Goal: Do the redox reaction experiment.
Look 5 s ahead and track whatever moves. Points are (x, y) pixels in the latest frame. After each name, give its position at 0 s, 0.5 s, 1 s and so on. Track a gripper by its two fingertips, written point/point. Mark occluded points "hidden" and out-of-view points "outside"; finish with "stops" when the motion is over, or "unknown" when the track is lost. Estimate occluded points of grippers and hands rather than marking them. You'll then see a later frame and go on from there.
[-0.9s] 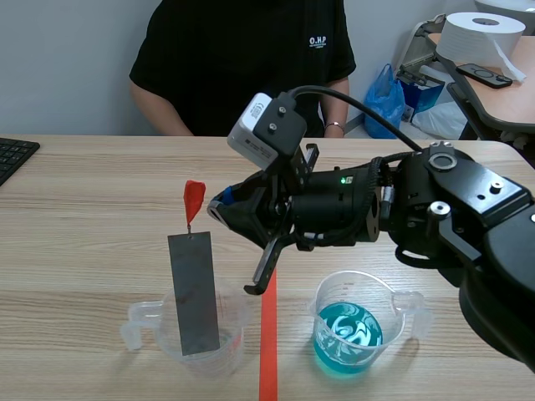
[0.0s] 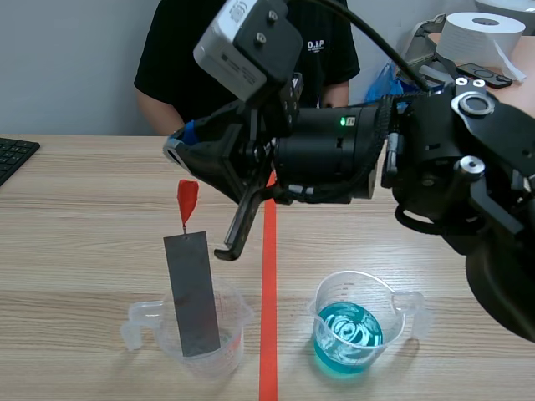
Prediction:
robot's right gripper: (170, 144)/(170, 144) (117, 7)/(117, 7) outside outside outside (61, 12)/outside (146, 102)/(216, 56) (151, 179)/(208, 114) (161, 224)/(205, 158) (164, 210)/(195, 161) (173, 199)/(178, 190)

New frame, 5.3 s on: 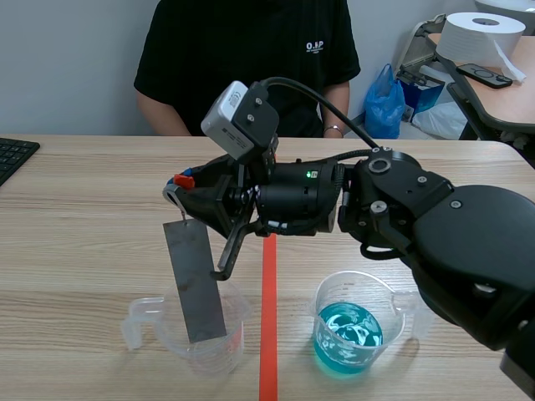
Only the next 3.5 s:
metal strip with red tab: (193, 266) (182, 240) (173, 219) (206, 191) (268, 175) (327, 188) (368, 199) (392, 195)
robot's right gripper: (169, 187)/(170, 185) (154, 144)/(155, 142) (131, 113)/(132, 110) (137, 89)/(138, 86) (253, 56)/(254, 54) (320, 92)/(321, 90) (369, 107)/(370, 105) (389, 108)/(389, 106)

